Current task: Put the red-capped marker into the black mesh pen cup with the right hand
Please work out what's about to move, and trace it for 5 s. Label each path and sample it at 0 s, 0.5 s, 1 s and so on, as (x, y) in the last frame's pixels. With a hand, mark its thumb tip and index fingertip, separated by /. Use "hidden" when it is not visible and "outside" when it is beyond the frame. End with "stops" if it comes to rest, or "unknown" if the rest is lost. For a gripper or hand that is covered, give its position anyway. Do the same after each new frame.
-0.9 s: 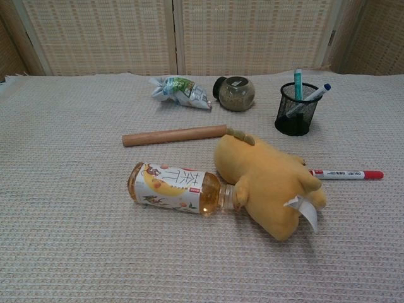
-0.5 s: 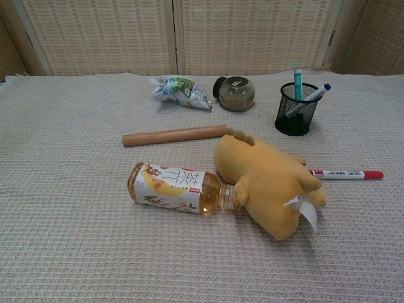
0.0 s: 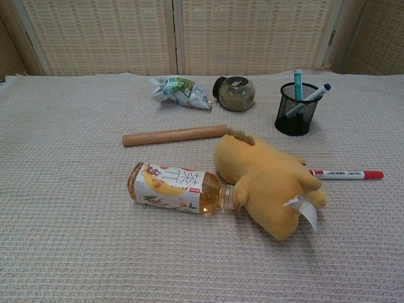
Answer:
red-capped white marker: (346, 175) (346, 175) (346, 175) (346, 175) (346, 175) (346, 175) (347, 172) (338, 168) (311, 119) (317, 34) (312, 39)
black and silver robot hand: outside outside outside (339, 185)/(315, 161) (334, 183)/(317, 165) (332, 179)/(322, 165) (331, 179)/(327, 168) (324, 174)/(321, 163) (302, 120)/(301, 105) (314, 22)/(319, 10) (309, 28)/(315, 20)

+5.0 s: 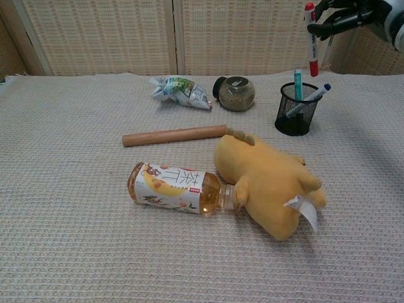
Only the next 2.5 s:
red-capped white marker: (312, 39) (301, 64) (293, 99) (291, 107) stops
black and silver robot hand: (309, 28)/(315, 20) (299, 55)/(303, 45) (296, 54)/(290, 37) outside outside outside

